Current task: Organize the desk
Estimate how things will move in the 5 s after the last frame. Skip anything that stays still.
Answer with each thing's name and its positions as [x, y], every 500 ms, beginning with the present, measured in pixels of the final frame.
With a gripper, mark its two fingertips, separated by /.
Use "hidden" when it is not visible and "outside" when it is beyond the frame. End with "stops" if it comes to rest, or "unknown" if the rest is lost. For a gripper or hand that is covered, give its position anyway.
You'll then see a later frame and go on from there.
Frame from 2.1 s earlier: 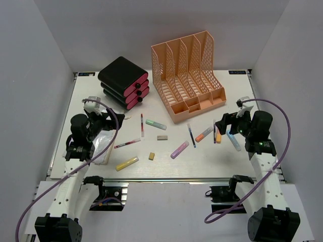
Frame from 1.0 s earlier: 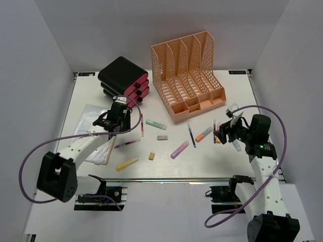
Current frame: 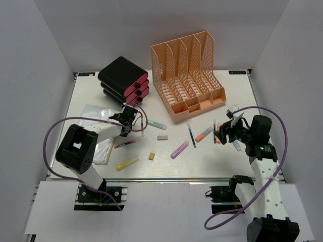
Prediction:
translucent document pouch: [95, 134] [95, 134] [93, 134] [93, 134] [99, 131] [104, 129] [108, 129] [110, 131] stops
robot's left gripper: [112, 131]/[119, 132] [111, 128]/[118, 130] [112, 129]/[116, 130] [113, 130]/[113, 130] [112, 123]/[112, 123] [113, 116]/[113, 116] [118, 117]/[118, 117] [120, 119]/[120, 119] [121, 120]/[121, 120] [122, 120]/[122, 120] [123, 121]/[123, 121]
robot's right gripper: [214, 132]/[223, 124] [214, 132]/[223, 124] [214, 131]/[223, 124] [214, 131]/[223, 124] [212, 134]/[220, 126] [204, 137]/[209, 128] [177, 113]/[182, 107] [134, 100]/[141, 98] [126, 102]/[134, 102] [124, 99]/[132, 99] [125, 103]/[130, 103]

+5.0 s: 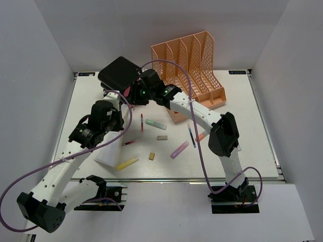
translucent document pouch: [113, 132] [116, 134] [129, 124] [139, 110] [156, 94] [174, 81] [193, 67] [189, 61] [185, 60] stops
yellow highlighter: [127, 163] [127, 163] hidden [133, 161] stops
robot's left gripper: [123, 121]/[123, 121] [125, 122]/[126, 122] [120, 117]/[129, 118] [116, 114]/[130, 116] [121, 109]/[135, 113] [129, 113]/[142, 119] [129, 123]/[142, 129] stops
robot's right gripper: [125, 103]/[130, 103] [128, 105]/[128, 105] [131, 94]/[131, 94] [138, 88]/[138, 88] [173, 59]/[173, 59] [204, 42]/[204, 42] [202, 44]/[202, 44] [197, 38]/[197, 38] [193, 42]/[193, 42] [191, 45]/[191, 45] [193, 47]/[193, 47]

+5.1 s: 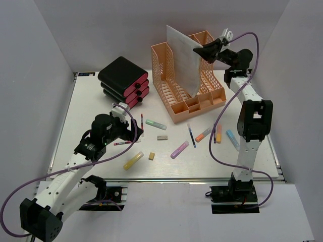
translucent document pouch: [185, 60] [184, 60] [183, 60] [182, 61] [183, 69] [187, 66] stops
robot's left gripper: [130, 125]/[143, 130] [130, 125]/[143, 130] [130, 125]/[143, 131] [131, 125]/[143, 131] [131, 125]/[144, 131] [129, 125]/[143, 129] [133, 116]/[141, 116] [138, 108]/[147, 105] [139, 104]/[150, 101] [137, 95]/[147, 91] [136, 91]/[145, 88]
robot's right gripper: [194, 48]/[194, 48] [194, 48]/[194, 48] [189, 49]/[189, 49] [188, 52]/[188, 52] [189, 66]/[189, 64] [198, 73]/[204, 60] [210, 94]/[218, 85] [205, 115]/[209, 111] [205, 117]/[211, 112] stops

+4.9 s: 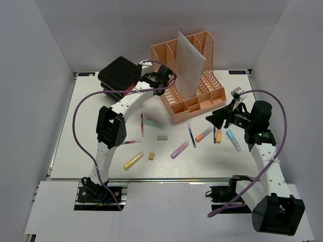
pink drawer with black knob: [125, 78] [125, 78] [125, 78] [125, 78] [126, 79] [128, 82] [131, 85] stops
robot's left gripper: [136, 91]/[145, 88] [133, 88]/[141, 85] [136, 88]/[140, 87] [136, 89]/[141, 88] [139, 94]/[143, 92] [142, 98]/[146, 96] [141, 104]/[153, 101] [149, 107]/[151, 107] [123, 123]/[136, 126] [111, 121]/[125, 124] [110, 122]/[125, 124]
robot's right gripper: [206, 117]/[212, 112] [206, 116]/[212, 112] [207, 116]/[213, 112] [207, 116]/[214, 111] [208, 116]/[214, 111] [208, 116]/[214, 112] [207, 119]/[215, 113] [200, 126]/[204, 119] [170, 132]/[173, 121] [159, 130]/[162, 119] [155, 128]/[160, 118]

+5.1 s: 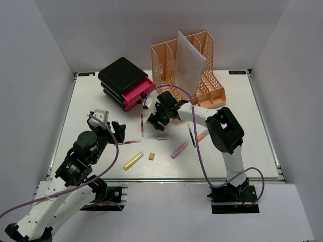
green highlighter: [156, 125] [156, 123] [152, 110] [145, 87] hidden hidden hidden hidden [137, 91] stops
robot's left gripper: [110, 122]/[125, 124] [109, 122]/[124, 124] [109, 122]/[124, 124] [109, 123]/[124, 125] [110, 123]/[124, 125] [108, 123]/[123, 124] [109, 122]/[123, 124] [134, 124]/[145, 128] [161, 140]/[170, 144] [173, 145]/[183, 151] [177, 145]/[184, 150]
robot's right gripper: [156, 129]/[160, 118] [157, 126]/[158, 123] [154, 113]/[155, 109] [146, 91]/[147, 86] [142, 83]/[142, 79] [140, 88]/[139, 84] [140, 89]/[138, 81] [169, 84]/[171, 79] [194, 115]/[202, 110] [212, 113]/[214, 112] [216, 112]/[218, 112]

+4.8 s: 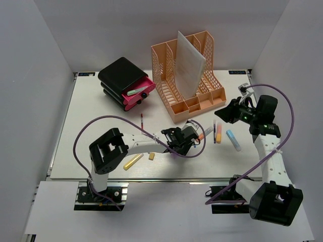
purple highlighter: [180, 150] [174, 139] [166, 122] [157, 104] hidden hidden hidden hidden hidden [136, 90] [136, 90]
robot's left gripper: [175, 144]/[184, 150] [179, 147]/[185, 152] [180, 148]/[183, 150] [159, 103]/[163, 105] [137, 80]/[140, 82] [134, 77]/[137, 79] [133, 78]/[138, 81] [136, 81]/[137, 81] [136, 114]/[146, 119] [133, 121]/[144, 126] [133, 121]/[143, 125]
robot's right gripper: [215, 112]/[217, 111] [217, 112]/[219, 112] [217, 112]/[219, 111] [217, 113]/[217, 113] [214, 115]/[214, 115] [213, 116]/[213, 116] [212, 116]/[213, 116] [210, 117]/[212, 116] [211, 115]/[219, 111] [218, 133]/[224, 132] [218, 133]/[224, 132]

